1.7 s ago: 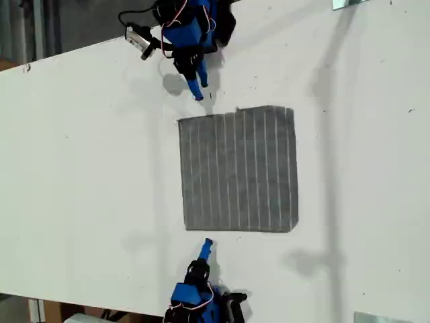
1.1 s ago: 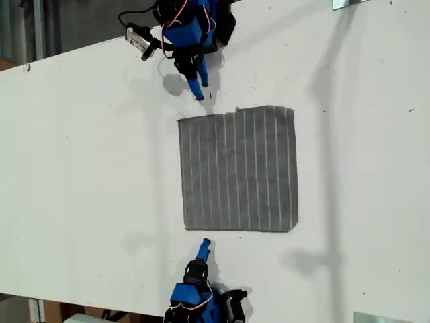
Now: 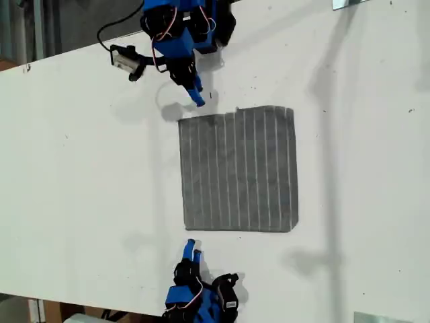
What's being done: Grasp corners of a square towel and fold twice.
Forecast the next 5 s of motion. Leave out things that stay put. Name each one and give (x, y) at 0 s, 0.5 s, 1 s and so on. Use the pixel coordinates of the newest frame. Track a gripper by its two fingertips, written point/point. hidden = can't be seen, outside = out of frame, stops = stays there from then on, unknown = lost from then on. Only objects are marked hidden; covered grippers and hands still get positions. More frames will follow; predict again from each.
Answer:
left gripper: (202, 105)/(200, 90) (232, 110)/(229, 97) (263, 116)/(258, 104) (292, 120)/(286, 111) (292, 120)/(287, 113) (292, 120)/(288, 115) stops
right gripper: (191, 241)/(198, 251) (192, 240)/(198, 250) (193, 240)/(198, 250) (195, 240)/(199, 249) (202, 242)/(207, 252) (210, 244)/(214, 254) (229, 243)/(229, 254) (269, 229)/(266, 239) (287, 216)/(285, 226) (293, 212)/(291, 221) (295, 210)/(293, 218)

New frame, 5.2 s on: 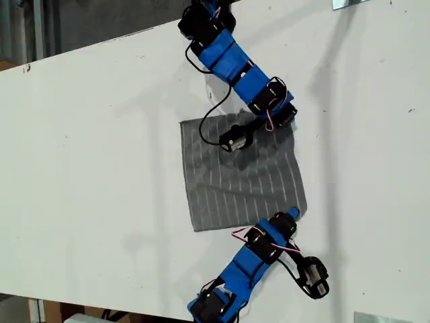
grey striped towel: (243, 170) (242, 170) (241, 171) (234, 174) (238, 177) (229, 179) (217, 180) (207, 180) (203, 180) (201, 180) (207, 180)
left gripper: (292, 120)/(288, 117) (292, 120)/(289, 117) (292, 121)/(288, 118) (283, 124)/(280, 121) (275, 127)/(273, 124) (252, 129)/(251, 125) (220, 134)/(218, 130) (197, 137)/(195, 134) (187, 139)/(186, 136) (186, 138)/(185, 134) (204, 134)/(204, 130)
right gripper: (296, 209)/(294, 217) (299, 206)/(295, 215) (294, 216)/(292, 219) (285, 225)/(283, 228) (283, 223)/(282, 227) (258, 225)/(257, 229) (223, 231)/(223, 235) (200, 233)/(200, 237) (191, 231)/(191, 235) (187, 231)/(187, 235) (205, 229)/(204, 233)

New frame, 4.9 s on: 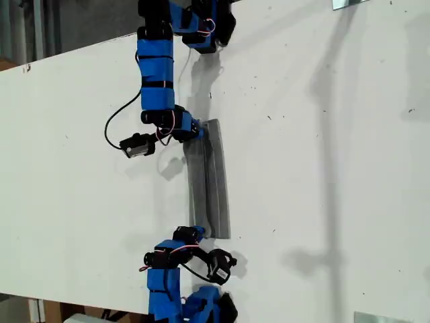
grey striped towel: (207, 180) (208, 180) (208, 180) (208, 180) (208, 176) (205, 153) (203, 138) (201, 149) (199, 160) (195, 160) (189, 139)
left gripper: (203, 134)/(202, 131) (214, 132)/(214, 129) (224, 133)/(218, 124) (217, 136)/(207, 120) (205, 135)/(194, 115) (204, 111)/(199, 100) (202, 100)/(201, 96) (196, 123)/(194, 119) (190, 147)/(188, 143) (183, 150)/(182, 146) (176, 115)/(174, 110)
right gripper: (203, 229)/(203, 233) (216, 226)/(215, 230) (221, 218)/(218, 234) (218, 223)/(217, 243) (214, 232)/(214, 254) (216, 235)/(217, 256) (216, 237)/(220, 257) (217, 238)/(219, 255) (217, 239)/(219, 253) (218, 240)/(219, 250) (219, 241)/(220, 247)

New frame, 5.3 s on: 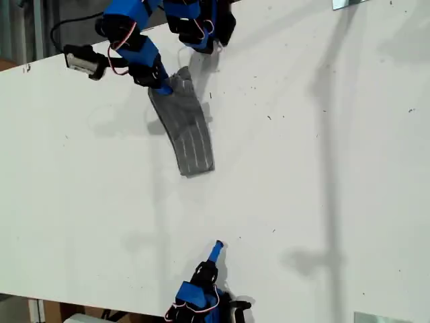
grey striped towel: (184, 125) (178, 107) (181, 117) (183, 122) (183, 124) (183, 126) (183, 127) (187, 130) stops
left gripper: (171, 92)/(169, 86) (164, 80)/(164, 75) (173, 106)/(172, 102) (176, 132)/(175, 127) (176, 146)/(172, 132) (175, 153)/(168, 127) (181, 137)/(176, 118) (191, 145)/(185, 122) (193, 129)/(191, 107) (200, 110)/(201, 92) (210, 98)/(212, 84)

